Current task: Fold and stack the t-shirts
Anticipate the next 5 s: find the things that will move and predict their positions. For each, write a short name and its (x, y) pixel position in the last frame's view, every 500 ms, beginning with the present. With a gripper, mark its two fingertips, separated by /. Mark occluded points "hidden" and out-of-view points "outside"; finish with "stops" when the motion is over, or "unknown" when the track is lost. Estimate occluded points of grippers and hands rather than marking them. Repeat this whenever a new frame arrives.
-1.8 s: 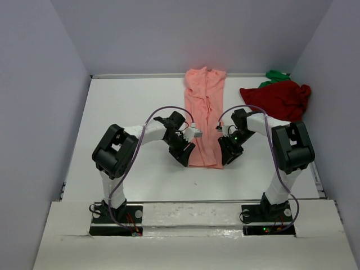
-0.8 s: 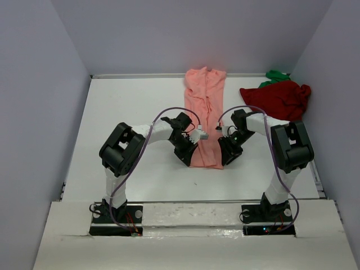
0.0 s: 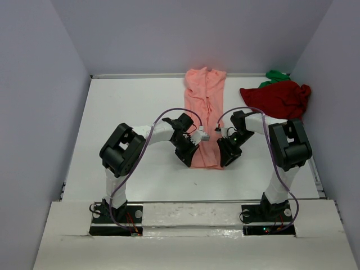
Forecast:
pink t-shirt: (205, 116) (205, 116) (205, 116) (205, 115) (205, 112) (205, 108) (205, 106) (205, 104) (205, 103) stops
left gripper: (190, 167)/(188, 165) (189, 166)/(187, 165) (188, 165)/(187, 164) (188, 159)/(187, 158) (190, 151)/(188, 150) (192, 143)/(190, 142) (190, 134)/(187, 134) (186, 128)/(184, 128) (188, 121)/(186, 121) (188, 115)/(186, 115) (186, 111)/(185, 110)
right gripper: (222, 167)/(226, 165) (222, 167)/(224, 166) (222, 166)/(223, 166) (221, 162)/(223, 161) (220, 151)/(222, 151) (220, 143)/(222, 143) (221, 137)/(223, 137) (220, 128)/(222, 127) (220, 122)/(221, 121) (220, 116)/(222, 115) (220, 111)/(222, 110)

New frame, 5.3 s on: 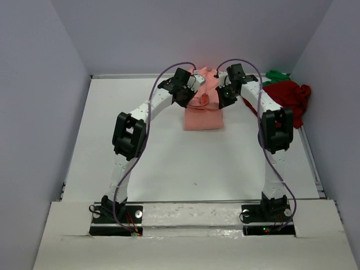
left gripper: (186, 107)/(184, 107) (186, 109)/(184, 108) (186, 107)/(184, 106) (181, 109)/(174, 105) (144, 97)/(132, 95) (136, 122)/(124, 119) (130, 126)/(117, 122) (130, 130)/(117, 127) stops
right gripper: (219, 109)/(221, 108) (219, 108)/(221, 107) (220, 106)/(222, 106) (219, 107)/(227, 103) (222, 103)/(230, 102) (211, 119)/(220, 111) (210, 121)/(220, 113) (214, 127)/(222, 119) (212, 109)/(222, 102) (204, 108)/(213, 102) (204, 106)/(213, 99)

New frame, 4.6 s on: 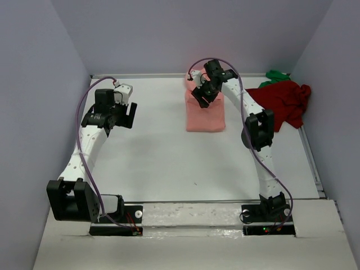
pink t-shirt: (205, 101) (205, 101) (205, 101) (205, 101) (205, 101) (205, 101) (205, 102) (205, 106) (199, 115) (196, 126) (198, 136)
left gripper: (129, 128)/(116, 125) (128, 129)/(114, 126) (126, 130)/(112, 128) (124, 132)/(110, 129) (124, 134)/(110, 131) (123, 135)/(109, 132) (124, 136)/(110, 133) (124, 136)/(110, 133) (124, 137)/(111, 134) stops
right gripper: (202, 108)/(211, 102) (205, 105)/(214, 99) (207, 102)/(216, 95) (209, 100)/(218, 92) (207, 106)/(216, 99) (201, 114)/(210, 107) (200, 118)/(211, 110) (200, 122)/(211, 114) (196, 133)/(207, 123) (194, 145)/(205, 132) (198, 156)/(208, 141)

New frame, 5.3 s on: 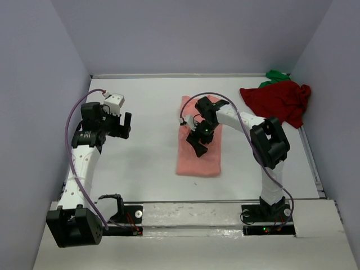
pink t-shirt: (200, 137) (200, 137) (200, 137) (200, 137) (200, 137) (201, 137) (202, 137) (202, 136) (203, 134) (205, 131) (206, 129)
left gripper: (126, 138)/(112, 136) (151, 130)/(143, 132) (160, 158)/(151, 155) (170, 170)/(164, 166) (175, 175)/(171, 171) (177, 175)/(174, 173) (180, 176)/(178, 174) (181, 173)/(180, 172) (182, 171)/(181, 170) (186, 167)/(184, 166) (187, 165)/(185, 163)
right gripper: (200, 156)/(210, 142) (216, 140)/(224, 130) (235, 154)/(246, 147) (224, 160)/(234, 155) (219, 162)/(228, 158) (219, 162)/(227, 158) (218, 161)/(226, 159) (216, 163)/(224, 161) (219, 162)/(226, 161) (220, 161)/(228, 160) (223, 161)/(230, 160)

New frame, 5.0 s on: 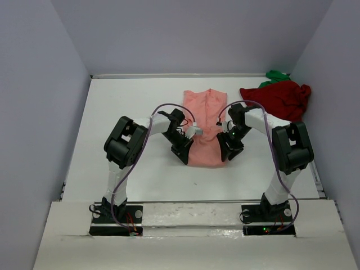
pink t-shirt: (206, 129) (206, 127) (206, 125) (208, 119) (208, 115) (205, 114) (204, 112) (205, 108) (205, 103) (205, 100) (206, 98)
left gripper: (187, 165)/(185, 163) (186, 163)/(184, 161) (186, 158)/(184, 157) (188, 138)/(187, 137) (186, 130)/(185, 129) (187, 115)/(185, 114) (187, 109)/(185, 109) (189, 102)/(187, 102) (190, 98)/(188, 97) (191, 96)/(188, 95) (187, 98)/(181, 96)
right gripper: (223, 161)/(230, 160) (223, 163)/(227, 163) (224, 161)/(226, 161) (224, 150)/(226, 149) (225, 134)/(226, 133) (224, 124)/(226, 123) (225, 115)/(227, 113) (225, 107)/(226, 106) (224, 101)/(226, 101) (222, 101)/(224, 100) (219, 103)/(226, 100)

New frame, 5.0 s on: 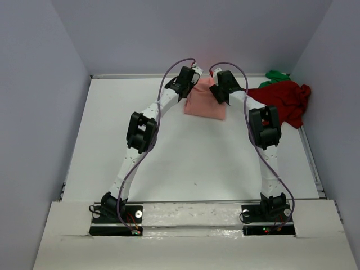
left gripper: (187, 98)/(181, 96) (157, 86)/(148, 84) (124, 108)/(114, 107) (115, 116)/(104, 115) (115, 117)/(104, 116) (115, 117)/(105, 116) (116, 118)/(106, 117) (118, 120)/(107, 119) (119, 120)/(108, 120) (121, 121)/(110, 120) (123, 121)/(111, 120)
right gripper: (219, 103)/(226, 100) (210, 87)/(230, 69) (202, 87)/(205, 100) (199, 90)/(199, 111) (201, 103)/(202, 129) (196, 89)/(193, 117) (190, 87)/(188, 113) (184, 91)/(185, 113) (200, 66)/(191, 91) (228, 84)/(237, 79) (217, 106)/(227, 99)

